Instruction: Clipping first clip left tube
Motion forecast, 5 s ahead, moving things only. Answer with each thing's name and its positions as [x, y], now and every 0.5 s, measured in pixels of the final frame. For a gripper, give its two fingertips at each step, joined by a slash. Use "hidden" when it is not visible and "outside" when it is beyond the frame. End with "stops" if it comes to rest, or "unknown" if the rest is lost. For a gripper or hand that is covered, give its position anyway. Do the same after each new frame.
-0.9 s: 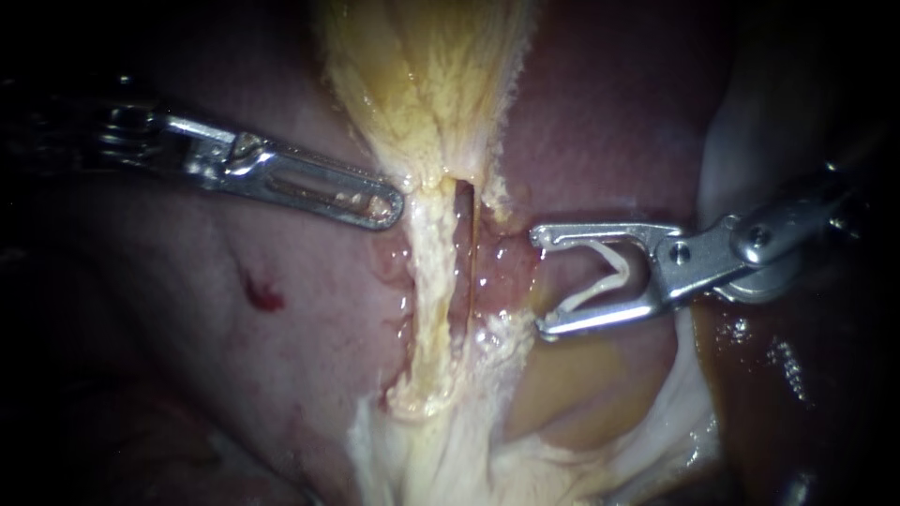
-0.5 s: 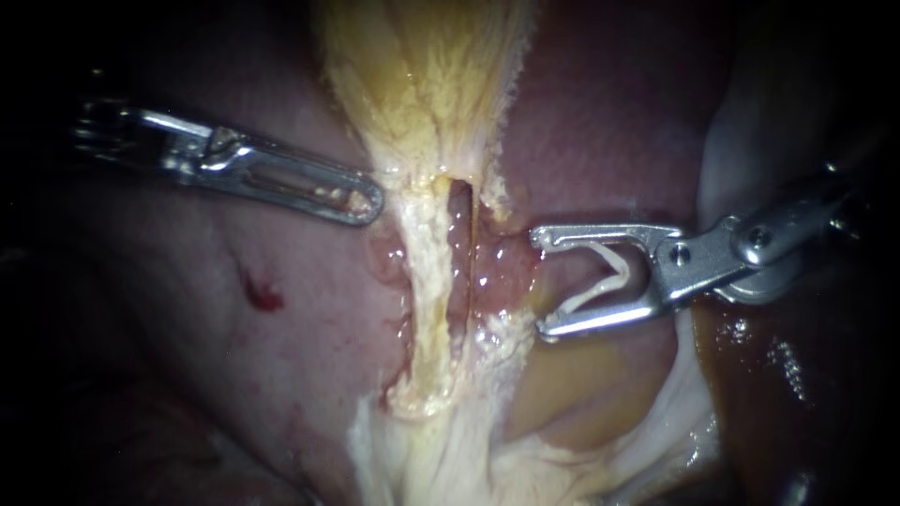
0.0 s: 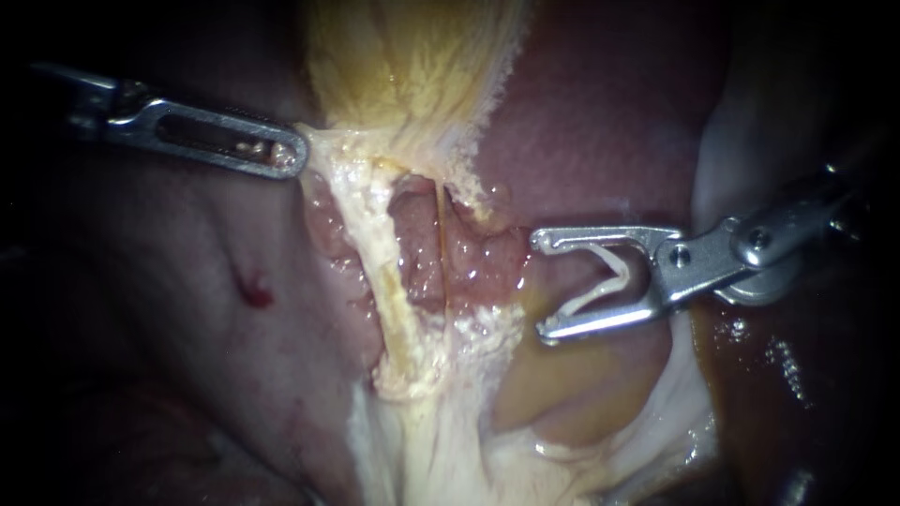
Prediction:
white surgical clip: [591, 281] [549, 289] [508, 296] [467, 304] [430, 326] [403, 345] [397, 357] [409, 369] [415, 378] [414, 390] [413, 396]
whitish cystic duct tube: [382, 277] [386, 279] [389, 282] [392, 284] [389, 285] [386, 286] [385, 291] [390, 296] [392, 299] stops
left gripper: [307, 152]/[302, 159] [311, 159]/[307, 167] [316, 167]/[312, 175] [321, 174]/[316, 183] [329, 174]/[324, 183] [337, 174]/[332, 182] stops
right gripper: [532, 239]/[541, 336] [495, 249]/[501, 339] [457, 260]/[461, 342] [420, 270]/[420, 346] [385, 292]/[387, 372] [354, 312]/[361, 392] [337, 329]/[355, 406] [348, 341]/[369, 421] [354, 353]/[375, 433] [352, 366]/[374, 445] [349, 372]/[371, 454]

